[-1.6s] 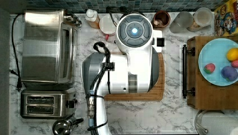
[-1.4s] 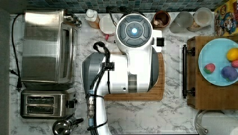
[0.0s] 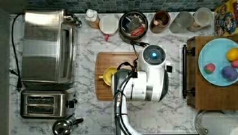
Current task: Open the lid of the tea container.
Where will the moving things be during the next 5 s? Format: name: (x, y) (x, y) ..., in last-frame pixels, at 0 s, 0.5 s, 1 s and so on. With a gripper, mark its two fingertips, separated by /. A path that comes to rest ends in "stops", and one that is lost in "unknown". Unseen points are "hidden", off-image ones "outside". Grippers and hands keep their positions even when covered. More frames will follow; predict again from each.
gripper: (150, 81)/(141, 69) (158, 85)/(149, 71) (159, 80)/(150, 66) (157, 84)/(149, 71) (157, 81)/(149, 68) (154, 83)/(146, 71) (153, 82)/(145, 70) (153, 79)/(147, 70) (152, 79)/(148, 71) (153, 77)/(149, 71) (153, 77)/(149, 70)

